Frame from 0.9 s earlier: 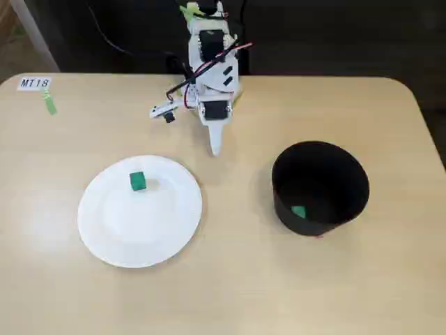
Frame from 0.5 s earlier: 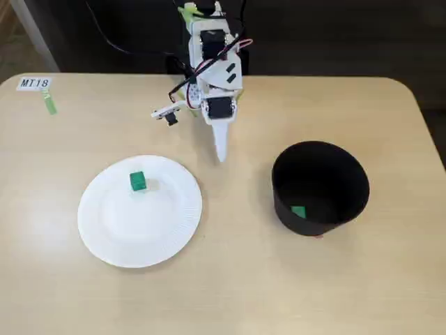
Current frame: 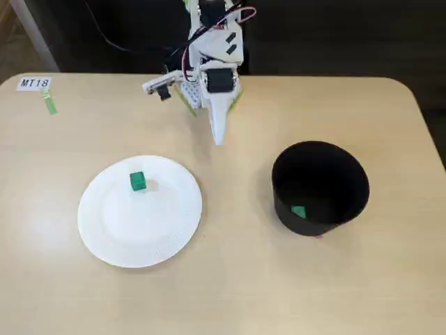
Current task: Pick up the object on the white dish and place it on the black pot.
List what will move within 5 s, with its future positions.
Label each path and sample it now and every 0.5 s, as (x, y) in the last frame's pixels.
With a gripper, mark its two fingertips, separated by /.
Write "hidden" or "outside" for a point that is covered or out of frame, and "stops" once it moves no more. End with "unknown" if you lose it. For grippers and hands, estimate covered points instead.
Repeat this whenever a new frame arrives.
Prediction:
green cube: (138, 181) (138, 181) (138, 181) (138, 181) (138, 181) (141, 179) (134, 186) (220, 180) (335, 168) (318, 174) (315, 203)
gripper: (219, 143)/(219, 143) (175, 143)/(175, 143) (160, 160)/(160, 160) (150, 160)/(132, 169) (149, 171)/(127, 182) (147, 174)/(134, 179) (139, 181)/(130, 186) (230, 185)/(231, 186) (325, 172)/(332, 173) (312, 172)/(320, 174) (311, 169)/(323, 171)

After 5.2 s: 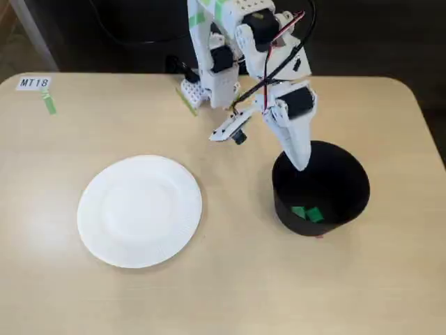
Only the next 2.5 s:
gripper: (304, 168)/(304, 168) (226, 119)/(226, 119) (216, 134)/(216, 134) (214, 152)/(214, 152) stops

